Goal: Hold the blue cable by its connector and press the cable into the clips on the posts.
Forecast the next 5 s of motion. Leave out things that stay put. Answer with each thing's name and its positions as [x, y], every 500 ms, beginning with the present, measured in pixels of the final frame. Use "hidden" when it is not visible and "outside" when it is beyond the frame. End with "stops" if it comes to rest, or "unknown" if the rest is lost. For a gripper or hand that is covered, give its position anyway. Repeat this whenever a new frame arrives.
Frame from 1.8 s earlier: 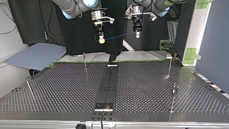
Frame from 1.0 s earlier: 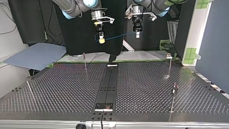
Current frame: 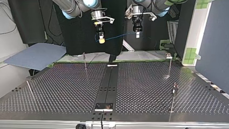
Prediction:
blue cable: [127, 34] [127, 34] [127, 34] [127, 34] [127, 34] [127, 34] [127, 34] [129, 33] [132, 33] [134, 34] [136, 39]
robot's left gripper: [138, 37] [138, 37] [138, 37] [138, 37] [138, 37] [138, 37] [138, 37] [138, 37] [138, 37] [138, 37] [142, 42]
robot's right gripper: [102, 41] [102, 41] [102, 41] [102, 41] [102, 41] [102, 41] [103, 41] [103, 41] [111, 37] [110, 39] [111, 46]

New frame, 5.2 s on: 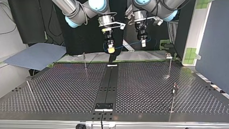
blue cable: [137, 42] [140, 50] [142, 56] [145, 63] [150, 67] [154, 70] [156, 75] [157, 78] [157, 80] [159, 81] [158, 86]
robot's left gripper: [144, 46] [151, 54] [156, 59] [166, 68] [174, 72] [184, 77] [186, 82] [189, 88] [188, 89] [195, 93] [191, 98]
robot's right gripper: [112, 50] [109, 58] [111, 65] [117, 68] [122, 72] [127, 74] [127, 78] [124, 80] [120, 82] [119, 82] [115, 84]

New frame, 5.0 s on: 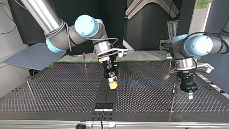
robot's left gripper: [191, 98] [192, 100] [192, 105] [190, 104] [192, 101] [190, 100] [190, 94] [187, 81] [185, 75] [177, 71] [179, 75]
robot's right gripper: [115, 84] [112, 86] [112, 93] [112, 96] [113, 94] stops

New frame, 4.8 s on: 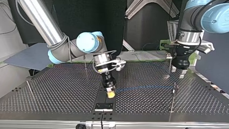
robot's left gripper: [178, 74] [180, 77] [180, 79] [179, 79] [171, 79] [167, 82] [166, 89] [163, 93] [164, 94] [163, 94] [160, 90]
robot's right gripper: [113, 93] [111, 92] [110, 92] [110, 92] [109, 93] [108, 93] [108, 93] [109, 92] [109, 92] stops

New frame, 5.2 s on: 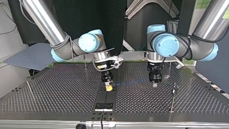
blue cable: [159, 79] [158, 74] [158, 72] [158, 73] [157, 75] [157, 77] [155, 77] [153, 73] [152, 63] [152, 57] [151, 54]
robot's left gripper: [155, 86] [146, 75] [139, 62] [131, 56] [127, 53] [122, 52] [114, 49] [109, 46] [109, 46] [108, 44] [102, 46]
robot's right gripper: [111, 86] [110, 78] [108, 70] [105, 57] [101, 46] [95, 38] [90, 41] [84, 44] [80, 48] [79, 48] [78, 48]

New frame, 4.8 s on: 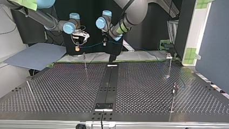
blue cable: [151, 55] [150, 54] [150, 54] [149, 55] [148, 57] [147, 59] [145, 60] [144, 63] [143, 64] [143, 66] [142, 66]
robot's left gripper: [105, 45] [99, 46] [99, 47] [98, 49] [97, 51] [95, 53] [95, 56] [95, 59] [96, 60] [98, 58] [100, 59]
robot's right gripper: [79, 48] [77, 48] [77, 50] [73, 50] [69, 52] [67, 54] [64, 54] [61, 56] [62, 56] [62, 59] [63, 60]

